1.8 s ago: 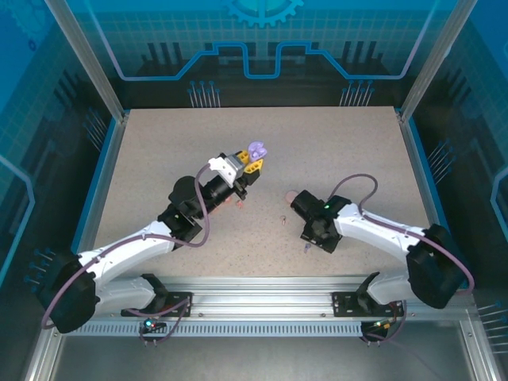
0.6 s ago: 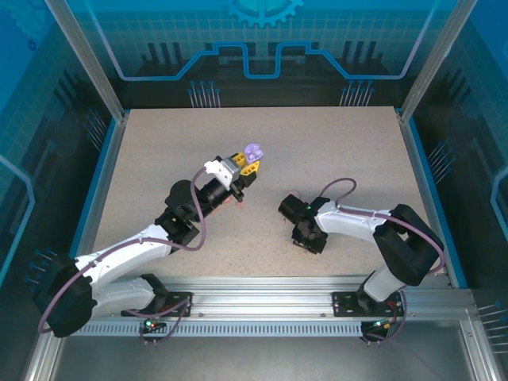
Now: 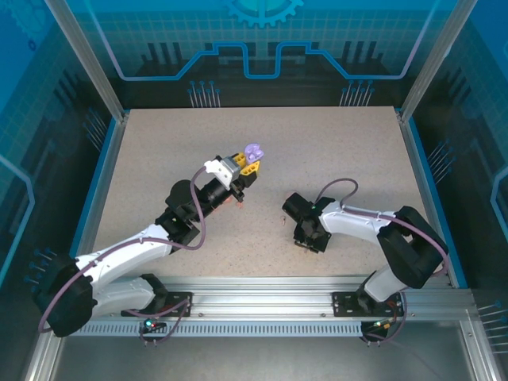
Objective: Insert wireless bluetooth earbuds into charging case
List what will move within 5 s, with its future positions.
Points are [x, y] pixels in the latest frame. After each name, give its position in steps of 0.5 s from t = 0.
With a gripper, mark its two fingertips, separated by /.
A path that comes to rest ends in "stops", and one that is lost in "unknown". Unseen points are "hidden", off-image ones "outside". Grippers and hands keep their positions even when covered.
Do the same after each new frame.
purple round charging case: [253, 153] [253, 153] [254, 153] [259, 150] [260, 149] [261, 150] [262, 150] [262, 150] [265, 152] [268, 155] [271, 156]
purple earbud: [306, 248] hidden hidden hidden hidden [263, 149] [262, 152] [263, 153] [267, 154] [271, 156] hidden
robot's left gripper: [252, 154]/[257, 159] [252, 155]/[257, 159] [253, 154]/[258, 159] [259, 150]/[263, 155] [260, 150]/[264, 155] [260, 150]/[265, 155] [261, 150]/[265, 155] [261, 151]/[266, 156] [263, 153]/[268, 157] [266, 155]/[270, 160] [270, 157]/[274, 162]
robot's right gripper: [307, 241]/[313, 244] [308, 240]/[311, 240] [305, 165]/[308, 165] [284, 121]/[286, 121] [272, 127]/[274, 127] [270, 136]/[271, 136] [268, 141]/[270, 141] [266, 139]/[280, 138] [272, 99]/[287, 101] [262, 128]/[272, 129] [276, 143]/[287, 144]

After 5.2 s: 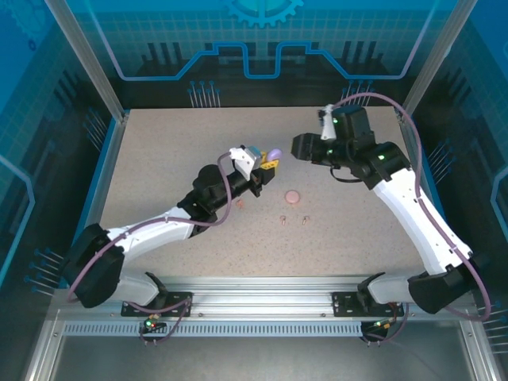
purple round charging case: [273, 156] [273, 164] hidden hidden [272, 176] [272, 176] [272, 176] [272, 176] [272, 176] hidden hidden
pink round charging case: [292, 197] [292, 197] [292, 197] [292, 197] [292, 197] [292, 197] [292, 197] [291, 197] [286, 191] [275, 180] [271, 176]
robot's left gripper: [272, 154]/[276, 158] [273, 166]/[277, 167] [272, 175]/[276, 174] [265, 178]/[277, 173] [250, 150]/[272, 143] [214, 140]/[240, 133] [204, 140]/[230, 133] [212, 148]/[235, 138] [226, 178]/[244, 170] [254, 177]/[265, 175] [258, 178]/[267, 176]
robot's right gripper: [297, 142]/[312, 146] [313, 169]/[327, 176] [313, 168]/[327, 176] [310, 174]/[327, 183] [296, 184]/[318, 191] [284, 185]/[303, 190] [288, 191]/[304, 195] [290, 192]/[300, 195] [283, 184]/[293, 190] [273, 170]/[281, 179] [270, 166]/[277, 176]

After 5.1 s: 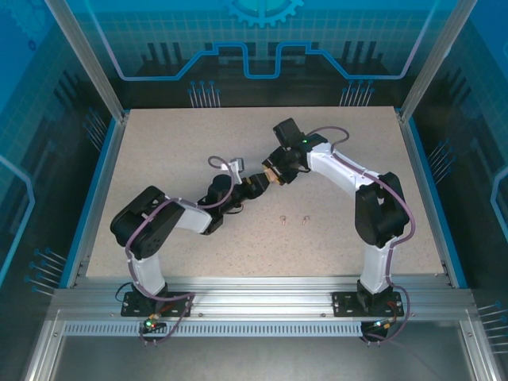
robot's left gripper: [260, 176]/[269, 174] [264, 174]/[272, 172] [268, 171]/[271, 170] [268, 174]/[271, 173] [265, 170]/[267, 170] [267, 172]/[269, 172] [265, 169]/[267, 169] stops
robot's right gripper: [270, 166]/[277, 175] [268, 165]/[274, 174] [267, 164]/[274, 173] [279, 141]/[291, 160] [287, 159]/[301, 167] [273, 163]/[285, 167] [283, 170]/[293, 175] [285, 158]/[295, 164] [274, 153]/[284, 174] [261, 152]/[269, 170] [262, 154]/[267, 166]

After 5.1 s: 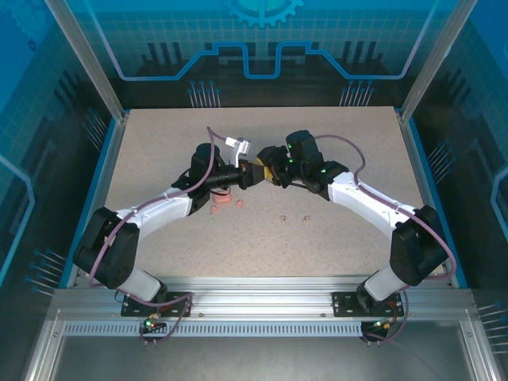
robot's right gripper: [262, 154]/[267, 166] [264, 154]/[269, 166] [264, 154]/[269, 166] [268, 144]/[277, 166] [293, 141]/[308, 148] [279, 162]/[294, 163] [286, 167]/[298, 170] [285, 165]/[294, 168] [280, 164]/[287, 166] [278, 162]/[279, 162] [279, 161]/[279, 161]

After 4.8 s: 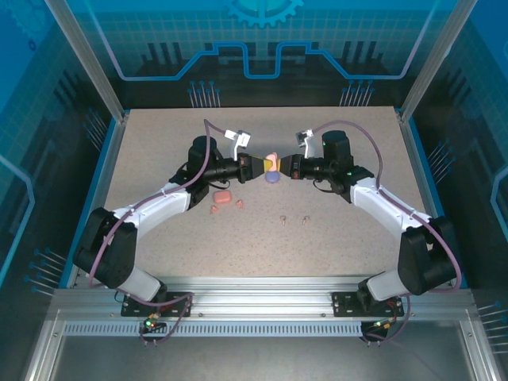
pink round charging case: [271, 162] [275, 162] [275, 157] [273, 166] [267, 168] [257, 161] [247, 154] [240, 145] [233, 136] stops
robot's left gripper: [269, 161]/[271, 162] [263, 159]/[272, 164] [260, 147]/[268, 156] [267, 168]/[272, 174] [270, 175]/[274, 178] [272, 174]/[273, 176] [247, 154]/[250, 157] [241, 142]/[245, 145] [236, 136]/[240, 140] stops
robot's right gripper: [278, 161]/[278, 161] [283, 162]/[283, 162] [285, 154]/[285, 154] [280, 166]/[280, 166] [279, 167]/[279, 167] [279, 165]/[287, 162] [285, 179]/[300, 180] [279, 214]/[292, 214] [280, 214]/[290, 214] [281, 215]/[289, 215] [282, 214]/[286, 215]

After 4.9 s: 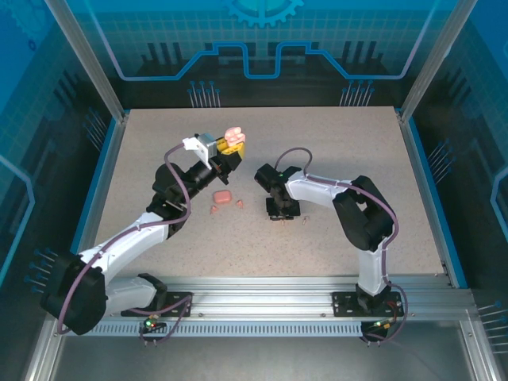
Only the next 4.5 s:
pink round charging case: [234, 137] [235, 137] [243, 142] [254, 143] [267, 140] stops
pale pink earbud: [283, 221] [286, 220] hidden hidden [275, 135] hidden hidden hidden hidden hidden
robot's left gripper: [237, 138]/[241, 141] [238, 138]/[242, 142] [243, 141]/[247, 145] [259, 146]/[262, 150] [270, 140]/[274, 145] stops
robot's right gripper: [282, 214]/[286, 214] [284, 214]/[288, 214] [290, 176]/[294, 176] [299, 118]/[304, 118] [277, 117]/[281, 116] [270, 127]/[274, 126] [272, 129]/[275, 128] [269, 131]/[272, 130] [272, 131]/[274, 130] [260, 138]/[273, 133]

